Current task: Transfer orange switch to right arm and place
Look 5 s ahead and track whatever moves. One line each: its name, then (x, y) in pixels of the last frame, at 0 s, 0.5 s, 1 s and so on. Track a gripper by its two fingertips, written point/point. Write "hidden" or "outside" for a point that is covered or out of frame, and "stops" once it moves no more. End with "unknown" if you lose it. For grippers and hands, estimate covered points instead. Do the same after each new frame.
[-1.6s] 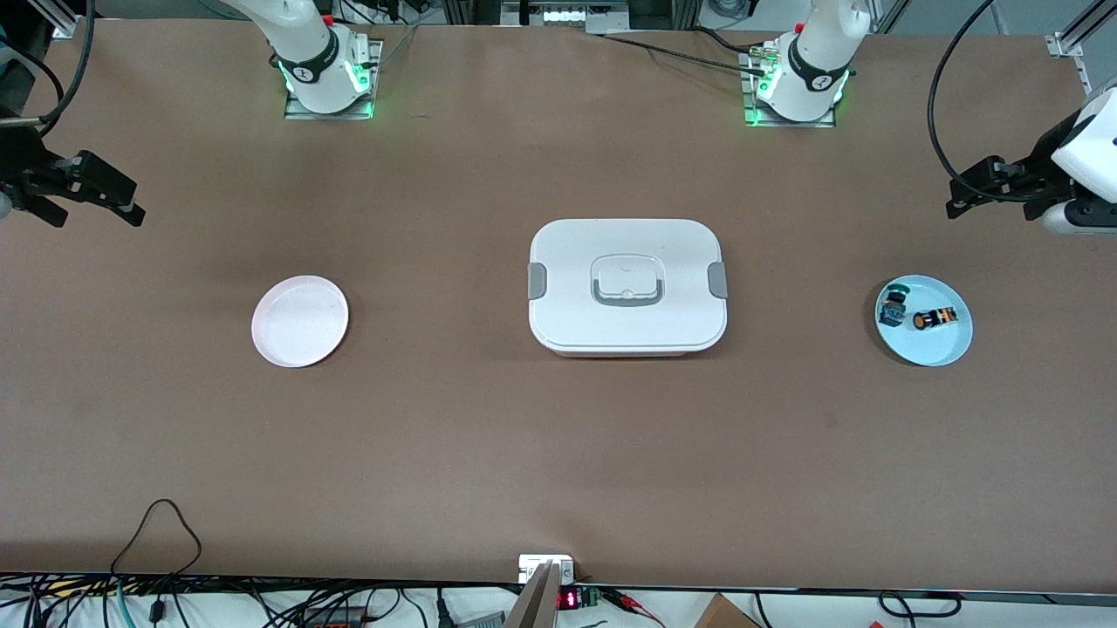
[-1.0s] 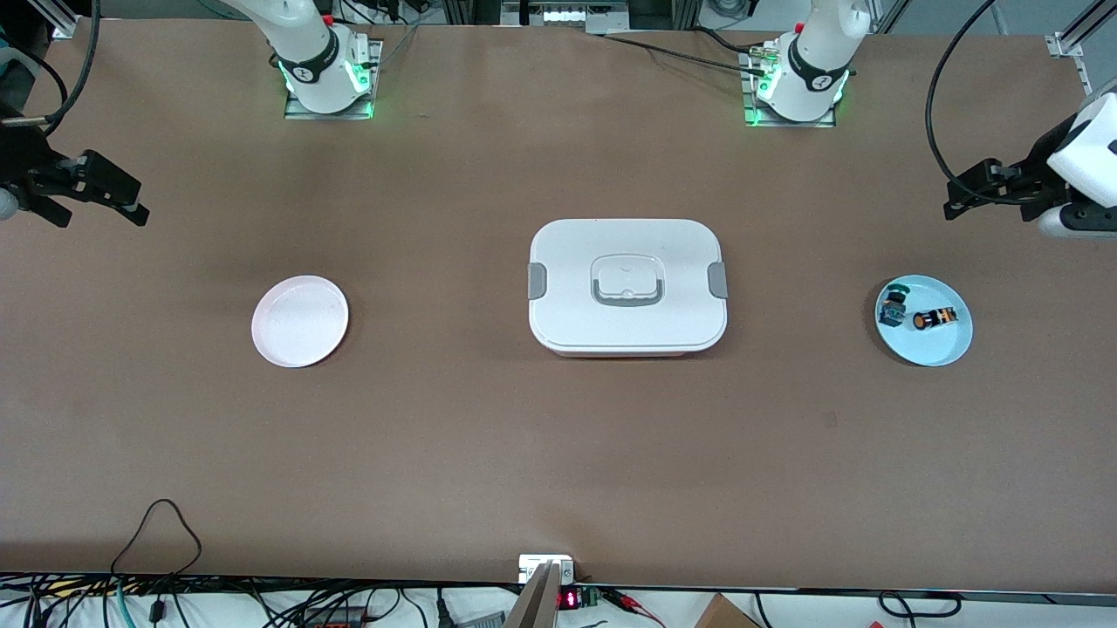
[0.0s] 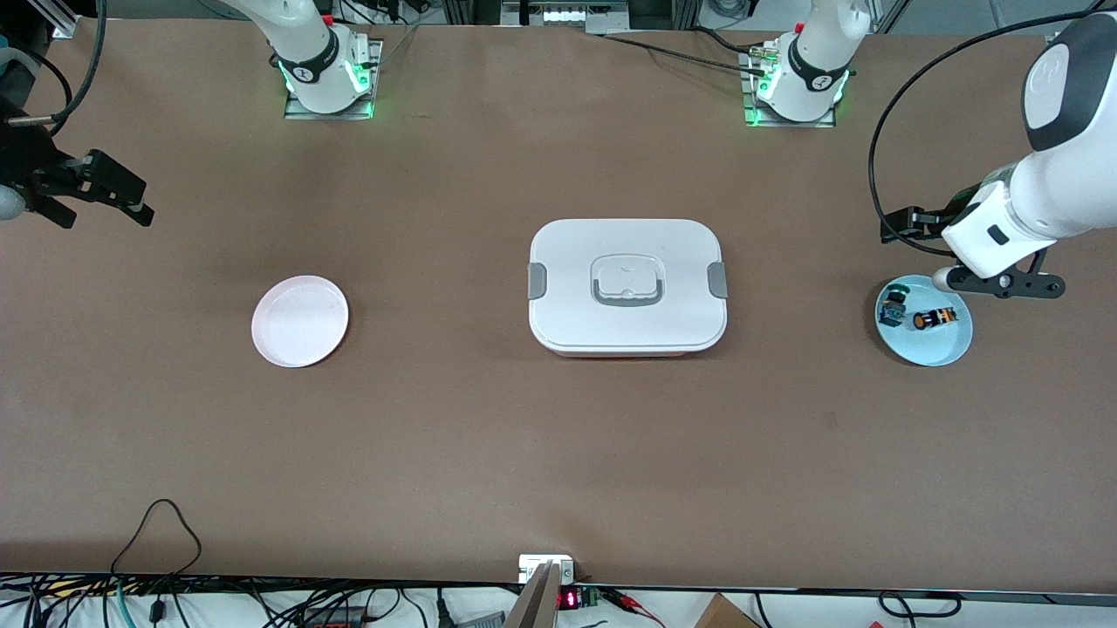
robot's left gripper: (885, 237)/(948, 242) (907, 247)/(968, 248) (920, 278)/(974, 273) (935, 304)/(985, 297) (943, 316)/(993, 309) (937, 325)/(984, 320) (932, 332)/(978, 327) (927, 328)/(973, 323) (921, 326)/(966, 322) stops

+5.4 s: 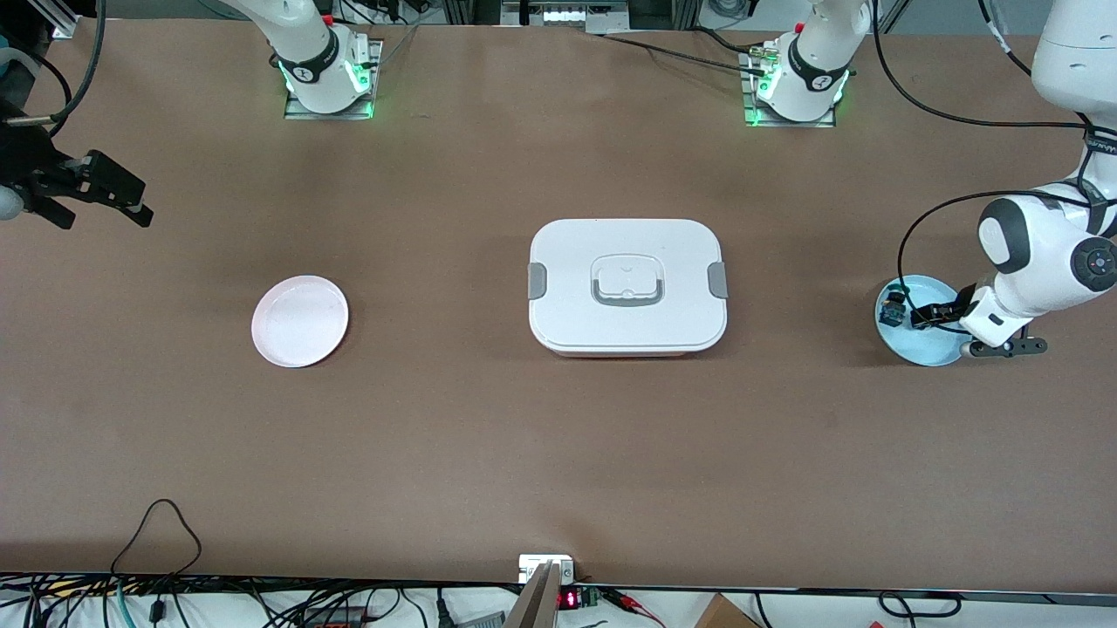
orange and black switch: (935, 318) (935, 318) (935, 318) (940, 318) (948, 315) (946, 311) (932, 310) (913, 309) (864, 306) (800, 289) (723, 258)
robot's left gripper: (915, 323)/(959, 320) (915, 323)/(956, 321) (920, 324)/(954, 325) (924, 324)/(958, 327) (931, 320)/(967, 325) (937, 312)/(974, 318) (915, 304)/(949, 316) (895, 293)/(919, 322) (858, 285)/(870, 331) (798, 262)/(799, 313) (720, 227)/(712, 276)
robot's right gripper: (74, 223)/(146, 222) (74, 223)/(146, 222) (74, 223)/(146, 222) (74, 223)/(146, 222) (75, 223)/(147, 222) (76, 224)/(148, 222) (74, 224)/(146, 223) (73, 237)/(143, 238) (119, 225)/(186, 224) (190, 263)/(249, 259) (223, 257)/(271, 249)

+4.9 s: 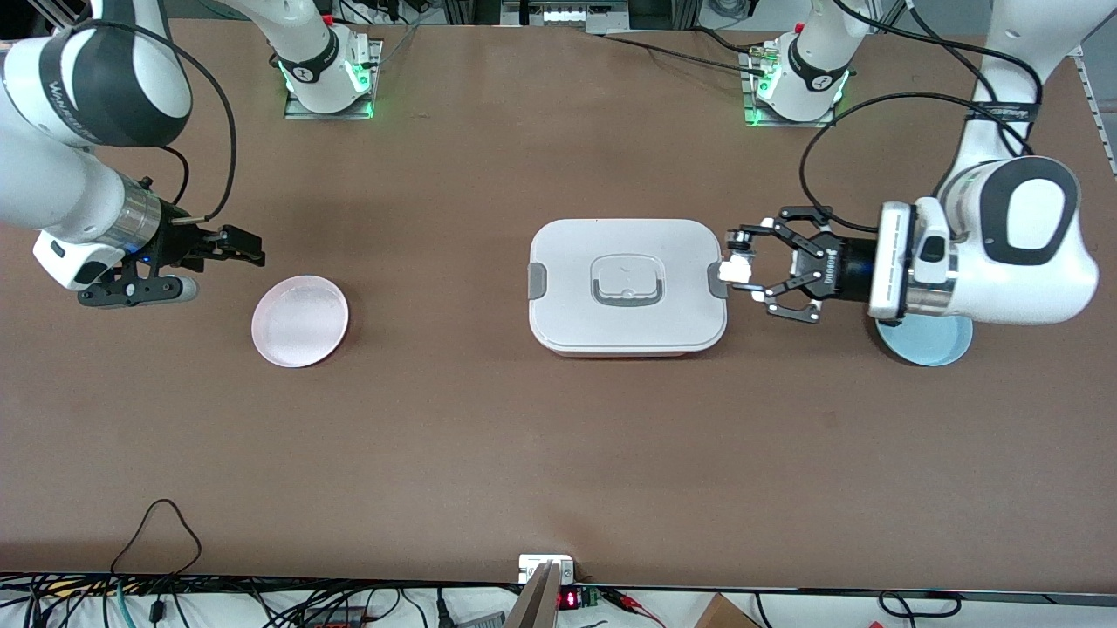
orange and black switch: (737, 260) (690, 254) (643, 249) (600, 243) (582, 239) (576, 238) (573, 240) (571, 241) (496, 238) (407, 235) (322, 229)
robot's left gripper: (738, 233)/(732, 283) (688, 223)/(679, 272) (647, 224)/(639, 273) (603, 218)/(595, 267) (582, 212)/(574, 261) (580, 213)/(572, 261) (577, 214)/(569, 263) (577, 215)/(569, 264) (579, 211)/(571, 270) (587, 212)/(579, 277) (662, 235)/(653, 297)
robot's right gripper: (205, 265)/(260, 260) (275, 235)/(291, 216) (368, 210)/(342, 189) (396, 218)/(367, 197) (522, 237)/(508, 218) (560, 236)/(551, 217) (586, 243)/(581, 227) (588, 245)/(587, 239) (578, 253)/(577, 246) (483, 273)/(480, 265) (339, 233)/(329, 224)

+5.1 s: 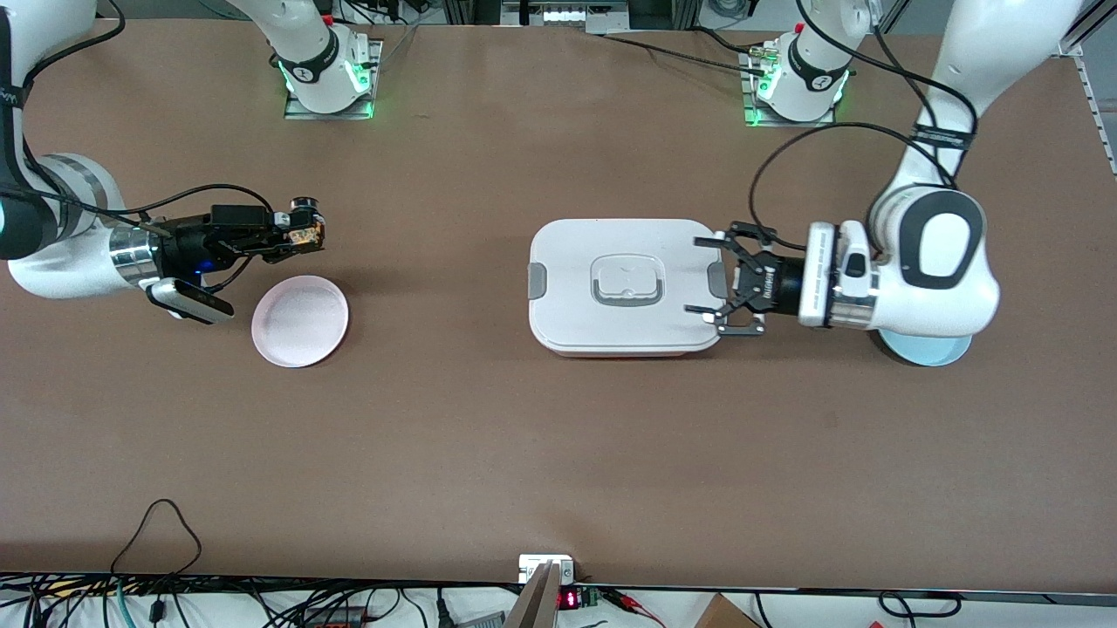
orange and black switch: (304, 223) (267, 229) (233, 231) (201, 228) (169, 225) (196, 230) (197, 233) (192, 235) (184, 234) (182, 233) (204, 249)
robot's left gripper: (695, 245)/(687, 306) (747, 252)/(739, 312) (768, 255)/(760, 313) (789, 261)/(787, 317) (798, 267)/(807, 320) (829, 282)/(861, 324) (858, 282)/(910, 300) (898, 272)/(959, 277) (912, 269)/(973, 272) (940, 267)/(1006, 262) (953, 261)/(1022, 260)
robot's right gripper: (325, 228)/(315, 219) (309, 235)/(307, 225) (216, 238)/(226, 231) (171, 227)/(192, 223) (166, 232)/(187, 228) (193, 236)/(215, 231) (191, 239)/(214, 234) (188, 242)/(210, 236) (177, 240)/(199, 234) (179, 238)/(202, 233) (196, 254)/(217, 248)

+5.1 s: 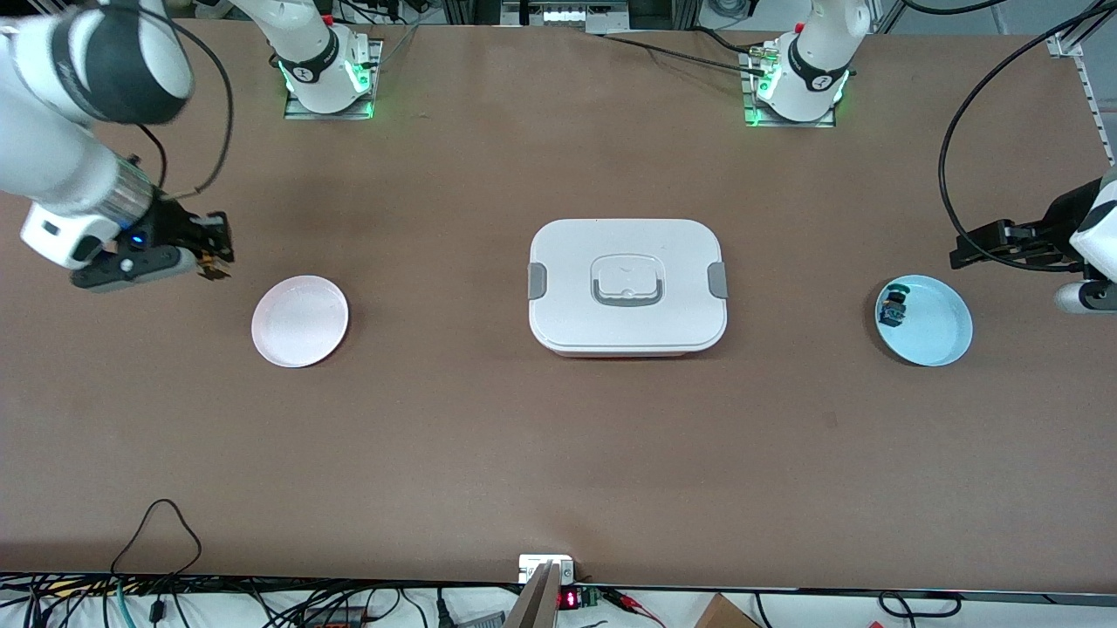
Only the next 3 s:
orange and black switch: (213, 256) (280, 291) (307, 309) stops
robot's right gripper: (206, 262)/(227, 257) (273, 297)/(290, 293) (297, 317)/(314, 313) (304, 321)/(321, 317) (262, 315)/(306, 306) (151, 260)/(211, 251) (87, 219)/(156, 208)

